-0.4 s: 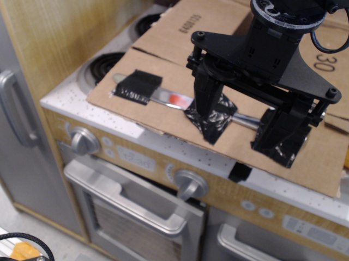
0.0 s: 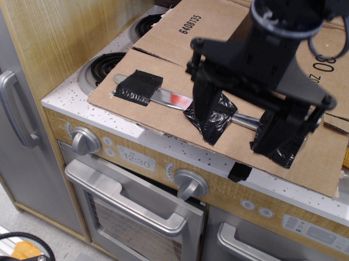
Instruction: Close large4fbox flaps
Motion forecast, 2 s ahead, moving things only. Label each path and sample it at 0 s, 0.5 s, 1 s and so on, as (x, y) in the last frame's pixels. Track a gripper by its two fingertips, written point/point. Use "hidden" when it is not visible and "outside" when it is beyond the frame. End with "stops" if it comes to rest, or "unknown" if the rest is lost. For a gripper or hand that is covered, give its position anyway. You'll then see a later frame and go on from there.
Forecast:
cardboard box flap with taped knife: (222, 119) (222, 119) (222, 119) (224, 108) (228, 83)
black robot gripper: (202, 124)/(258, 154) (183, 162)/(232, 185) (171, 182)/(214, 203) (181, 163)/(221, 186) (196, 125)/(237, 150)

